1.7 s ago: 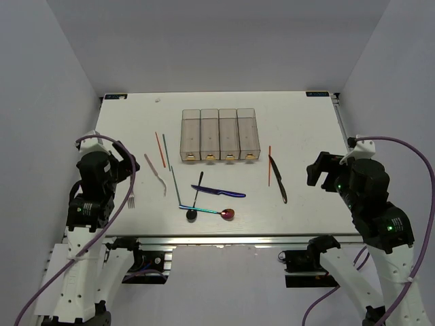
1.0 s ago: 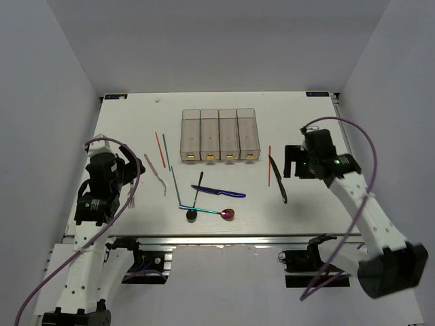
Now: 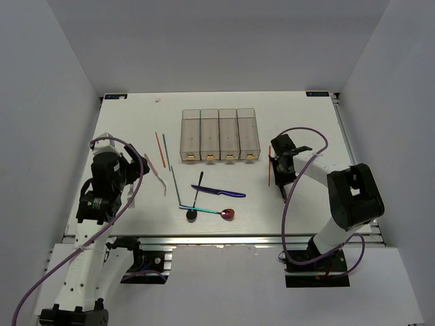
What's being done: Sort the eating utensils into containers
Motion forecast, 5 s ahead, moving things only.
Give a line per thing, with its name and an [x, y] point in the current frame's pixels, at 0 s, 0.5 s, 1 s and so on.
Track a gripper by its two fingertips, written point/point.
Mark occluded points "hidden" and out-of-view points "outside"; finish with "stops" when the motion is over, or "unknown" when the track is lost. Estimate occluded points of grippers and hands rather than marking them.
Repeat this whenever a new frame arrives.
black knife: [278, 179] [280, 174] [278, 165] [253, 122] [251, 120] [251, 124] [249, 130] [247, 135] stops
robot's right gripper: [279, 184]/[283, 184] [280, 186]/[283, 186] [278, 170]/[281, 170] [251, 123]/[253, 123] [252, 127]/[254, 126] [252, 129]/[254, 128] [247, 132]/[258, 129] [230, 139]/[247, 130] [224, 197]/[231, 183] [226, 198]/[230, 189] [222, 196]/[223, 193]

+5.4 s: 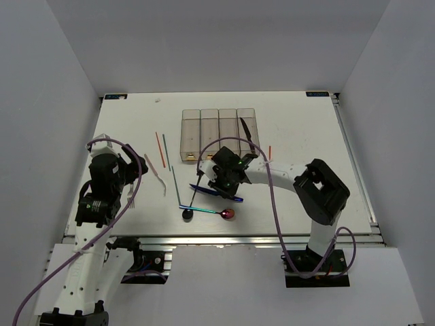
blue knife: [216, 193] [226, 153] [241, 124] [246, 120] [247, 121] [249, 127] [252, 135] stops
robot's right gripper: [223, 196]/[224, 193] [232, 160]/[234, 158] [244, 122]/[247, 121] [249, 127]/[251, 126] [250, 129]/[253, 128] [245, 131]/[255, 128] [243, 124]/[263, 121] [257, 136]/[277, 136] [273, 161]/[281, 161] [268, 157]/[276, 157] [269, 154]/[277, 156]

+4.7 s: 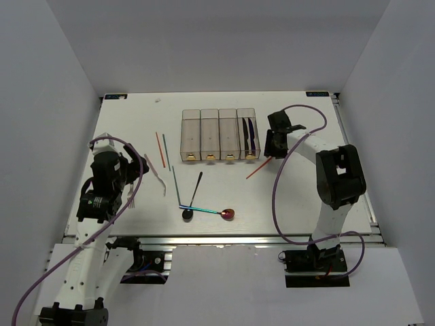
orange chopstick: [262, 165] [262, 165] [267, 168] [266, 160] [248, 138] [233, 126] [231, 133] [231, 139] stops
robot's left gripper: [123, 170]/[144, 159] [123, 170]/[143, 159] [122, 170]/[143, 159] [122, 170]/[143, 159] [122, 170]/[143, 159] [123, 170]/[144, 159] [124, 170]/[144, 159] [144, 174]/[162, 164] [167, 185]/[179, 180] [173, 192]/[178, 190] [177, 189]/[177, 189]
robot's right gripper: [268, 156]/[277, 157] [269, 158]/[277, 161] [272, 159]/[273, 160] [272, 161]/[272, 161] [241, 112]/[241, 112] [231, 116]/[231, 116] [225, 120]/[231, 120] [243, 109]/[257, 110] [263, 161]/[280, 160] stops

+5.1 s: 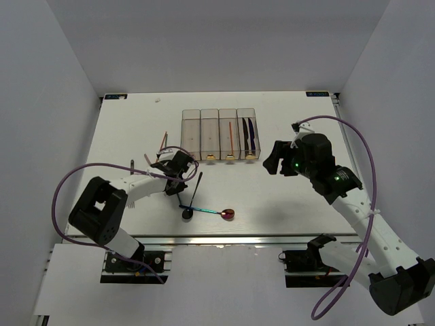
green chopstick: [175, 185] [175, 169] [185, 158] [218, 128] [227, 130] [233, 134] stops
green chopstick: [165, 153] hidden hidden [165, 153] [165, 153] [165, 153] [165, 153] [165, 153] [166, 153] [167, 156] [199, 122]
robot's left gripper: [176, 190]/[176, 190] [174, 170]/[174, 170] [185, 160]/[185, 160] [223, 128]/[223, 128] [230, 127]/[232, 127] [210, 118]/[225, 116] [156, 136]/[168, 134] [161, 149]/[168, 148] [164, 149]/[167, 149] [167, 152]/[167, 152] [181, 110]/[181, 110]
robot's right gripper: [264, 163]/[281, 162] [264, 164]/[282, 163] [267, 162]/[285, 162] [271, 160]/[289, 161] [273, 163]/[292, 163] [272, 164]/[291, 163] [266, 168]/[283, 166] [263, 171]/[279, 169] [262, 171]/[278, 169] [262, 170]/[278, 168] [264, 168]/[281, 166]

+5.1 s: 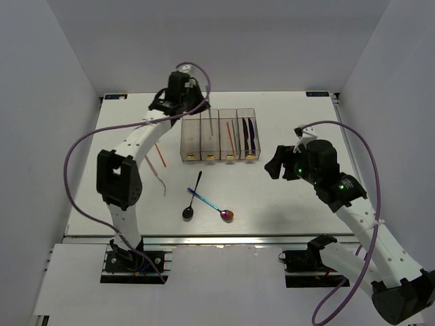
green chopstick: [209, 111] [226, 121] [235, 134] stops
orange chopstick: [158, 150] hidden hidden [158, 150] [158, 150] [159, 150] [161, 144] [180, 115] [227, 128] [230, 137] [230, 137]
robot's left gripper: [208, 106]/[208, 106] [227, 117]/[227, 117] [216, 122]/[232, 116] [125, 126]/[140, 114] [146, 154]/[159, 147] [156, 158]/[164, 154] [159, 158]/[159, 158] [193, 113]/[193, 113] [227, 134]/[227, 134] [223, 133]/[235, 130] [156, 124]/[176, 113]
robot's right gripper: [266, 166]/[283, 164] [270, 164]/[288, 163] [270, 163]/[288, 162] [267, 164]/[285, 162] [265, 164]/[283, 162] [264, 164]/[282, 162] [265, 164]/[282, 162] [272, 161]/[291, 161] [276, 161]/[296, 162] [271, 163]/[292, 162] [221, 194]/[235, 182]

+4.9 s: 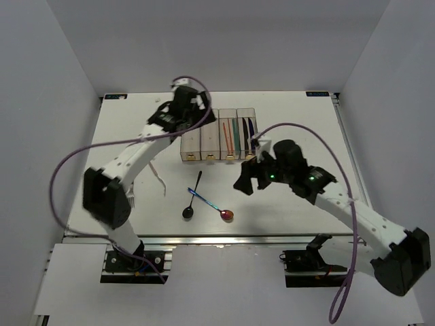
iridescent spoon: [212, 205] [212, 205] [211, 201] [211, 171] [211, 141] [211, 124] [211, 130] [210, 136] stops
robot's left gripper: [191, 123]/[212, 116] [127, 158]/[150, 149] [127, 168]/[150, 160] [126, 167]/[148, 159] [126, 167]/[149, 159] [131, 166]/[153, 159] [133, 166]/[155, 160] [157, 168]/[179, 165] [184, 191]/[196, 192] [194, 193]/[196, 193] [194, 196]/[194, 196]
robot's right gripper: [234, 185]/[248, 175] [206, 200]/[213, 192] [203, 198]/[204, 197] [202, 194]/[202, 194] [208, 115]/[208, 115] [209, 114]/[209, 114] [203, 117]/[213, 116] [208, 108]/[229, 107] [251, 148]/[273, 147] stops

